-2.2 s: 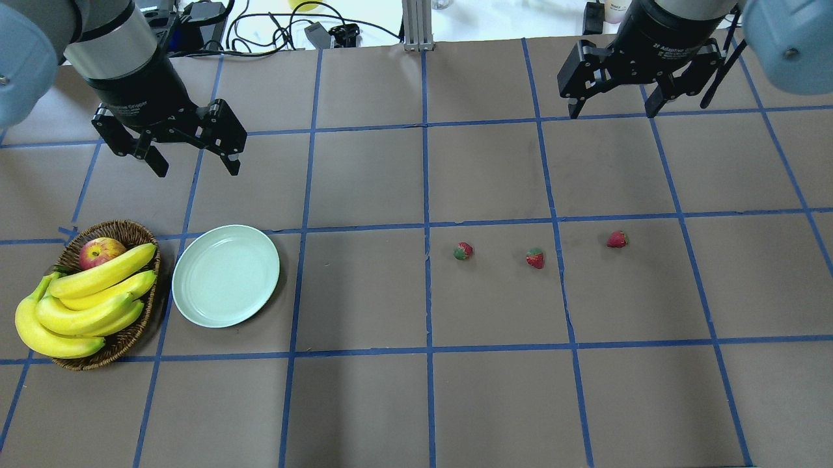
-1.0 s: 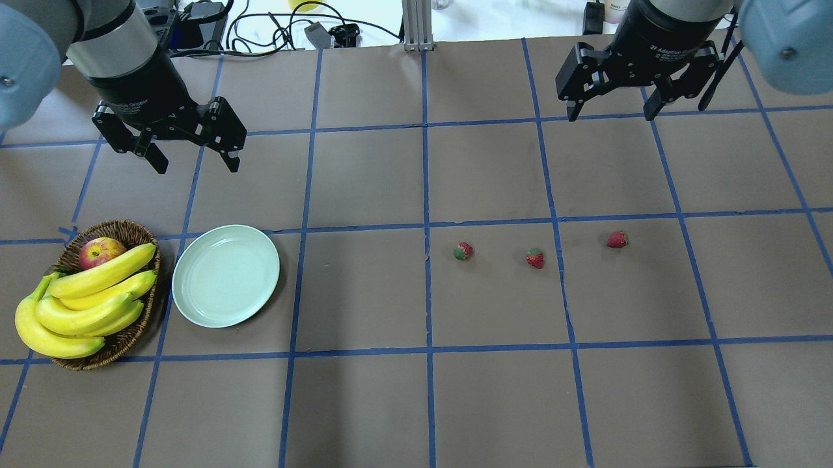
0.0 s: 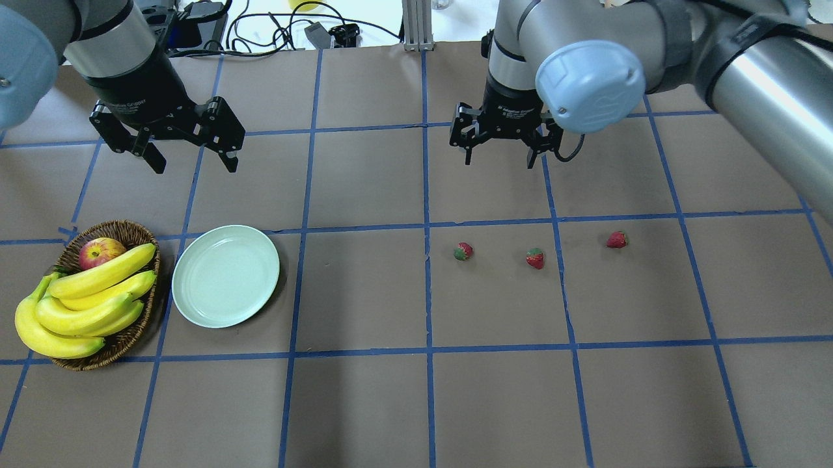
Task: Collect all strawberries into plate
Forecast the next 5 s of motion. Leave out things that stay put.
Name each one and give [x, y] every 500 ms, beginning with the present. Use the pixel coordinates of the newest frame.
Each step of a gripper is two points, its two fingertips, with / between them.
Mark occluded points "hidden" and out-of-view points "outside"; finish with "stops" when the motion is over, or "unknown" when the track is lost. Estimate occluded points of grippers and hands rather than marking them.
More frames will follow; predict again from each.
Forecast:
red strawberry: [463, 251] [463, 251] [463, 251] [463, 251] [457, 254] [423, 255] [388, 255] [370, 261] [378, 273] stops
robot's right gripper: [473, 158]/[530, 162] [456, 206]/[505, 210] [452, 231]/[497, 235] [443, 243]/[487, 246] [454, 248]/[473, 249] [443, 234]/[459, 236] [380, 241]/[396, 246] [361, 251]/[379, 256] [359, 236]/[403, 248] [433, 212]/[481, 219] [512, 238]/[558, 239]

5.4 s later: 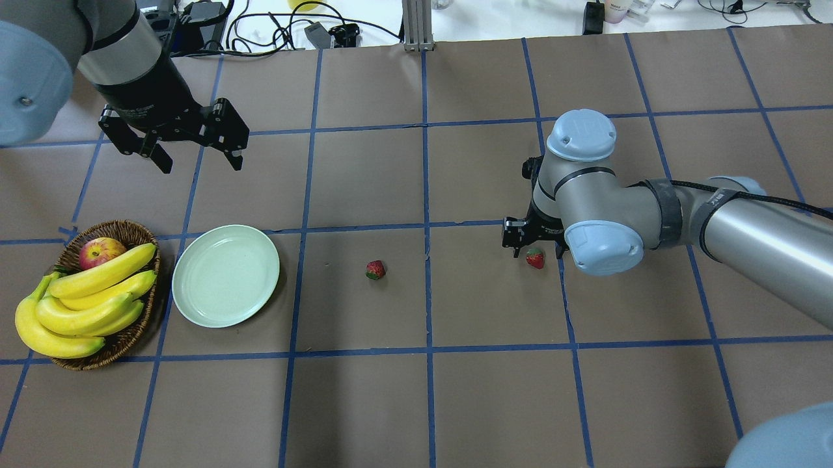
red strawberry: [535, 259] [534, 259] [496, 246] [442, 238] [395, 244] [393, 248] [399, 253] stops
robot's right gripper: [518, 251]/[559, 253] [527, 257]/[547, 258] [499, 242]/[515, 244] [416, 231]/[431, 236] [382, 240]/[397, 246] [375, 240]/[403, 250] [399, 220]/[445, 228] [510, 198]/[560, 201] [589, 220]/[638, 220] [598, 240]/[643, 237] [609, 242]/[630, 241]

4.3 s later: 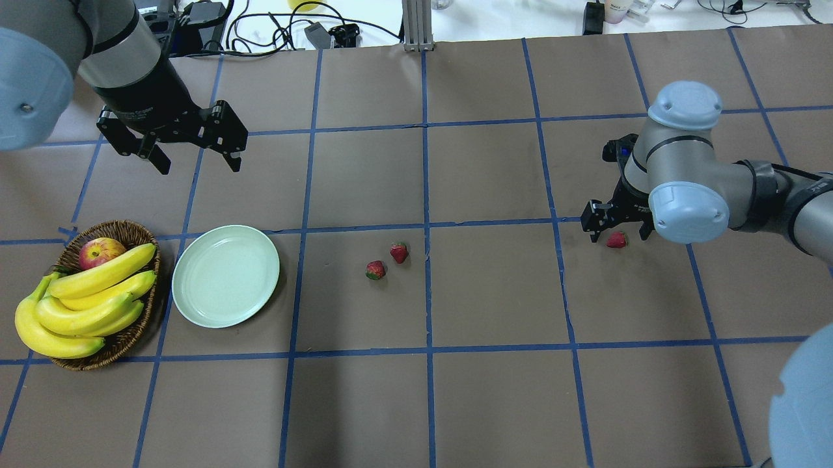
red strawberry: [617, 239] [619, 239] [621, 230] [609, 212] [517, 212] [398, 229] [380, 233] [373, 229] stops
robot's right gripper: [596, 235]/[643, 233] [603, 242]/[637, 239] [612, 236]/[630, 234] [585, 211]/[604, 212] [469, 213]/[487, 218] [393, 229]/[410, 234] [375, 236]/[392, 241] [366, 234]/[400, 244] [364, 230]/[406, 242] [382, 200]/[430, 212] [490, 138]/[550, 144]

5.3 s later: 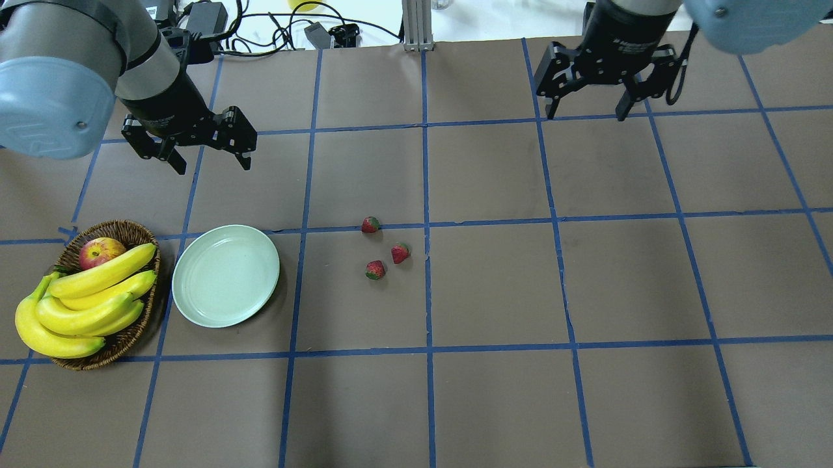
red strawberry: [371, 226] [371, 226] [371, 226] [371, 226] [371, 226] [370, 226] [368, 226] [367, 220] [338, 202] [275, 213] [232, 237]
robot's left gripper: [187, 170]/[246, 165] [233, 157]/[287, 153] [298, 178]/[346, 169] [333, 194]/[377, 185] [340, 212]/[382, 203] [342, 223]/[382, 215] [353, 227]/[378, 221] [361, 223]/[377, 219] [338, 199]/[356, 195] [261, 208]/[280, 205] [205, 252]/[223, 247]
robot's right gripper: [551, 115]/[615, 117] [591, 105]/[663, 106] [589, 108]/[661, 109] [561, 121]/[633, 117] [556, 96]/[627, 93] [560, 95]/[631, 94] [567, 102]/[640, 100] stops

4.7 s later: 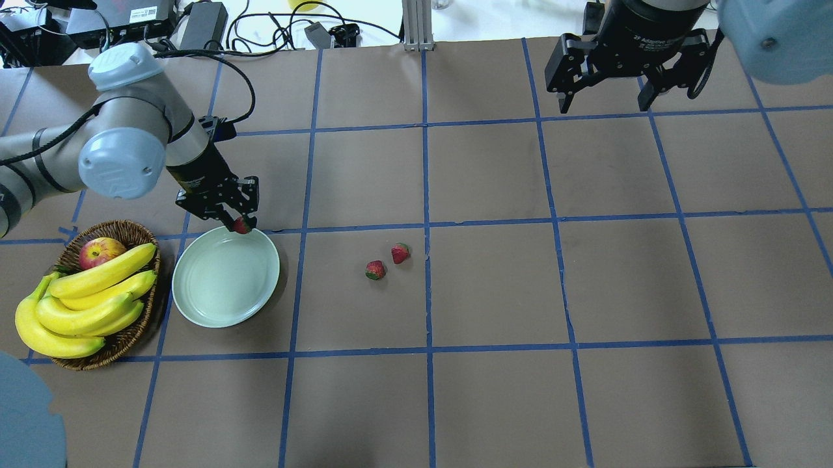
red strawberry: [375, 270] [375, 270] [375, 270] [375, 270] [375, 270] [375, 270] [375, 270] [375, 270] [375, 270] [359, 263] [319, 244]
red strawberry: [242, 225] [223, 247] [205, 268] [192, 276] stops
robot's left gripper: [235, 227]/[253, 224] [197, 263]/[215, 257] [196, 275]/[221, 266] [187, 245]/[233, 228] [271, 227]/[317, 212] [326, 231]/[371, 222] [340, 247]/[383, 245] [352, 257]/[395, 258] [358, 265]/[395, 268] [364, 270]/[389, 272] [368, 259]/[383, 261]

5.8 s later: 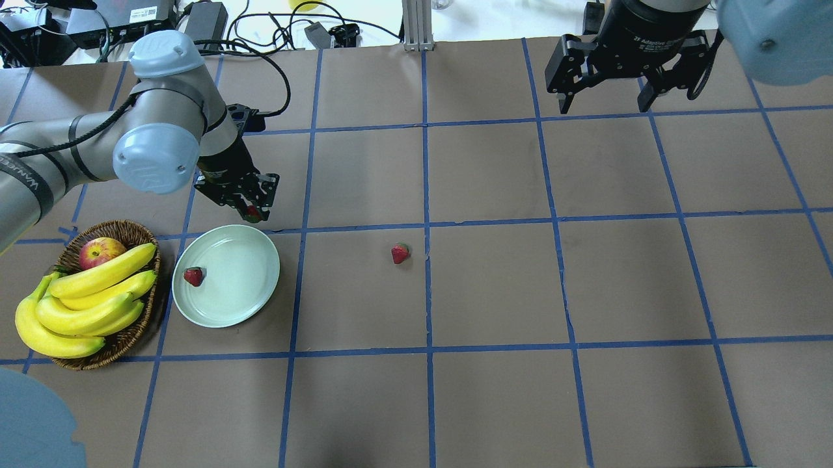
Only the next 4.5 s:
red strawberry: [252, 213] [223, 239] [231, 254] [234, 289] [237, 304] stops
red strawberry: [400, 254] [400, 254] [400, 254] [400, 254] [400, 254] [400, 254] [400, 254] [402, 249] [366, 228] [321, 207]
robot's left gripper: [249, 217]/[265, 217] [210, 241]/[228, 240] [196, 238]/[241, 235] [254, 214]/[298, 207] [344, 210]/[389, 208] [377, 233]/[421, 236] [379, 250]/[420, 254] [395, 251]/[412, 253] [374, 223]/[390, 224] [271, 212]/[287, 211]

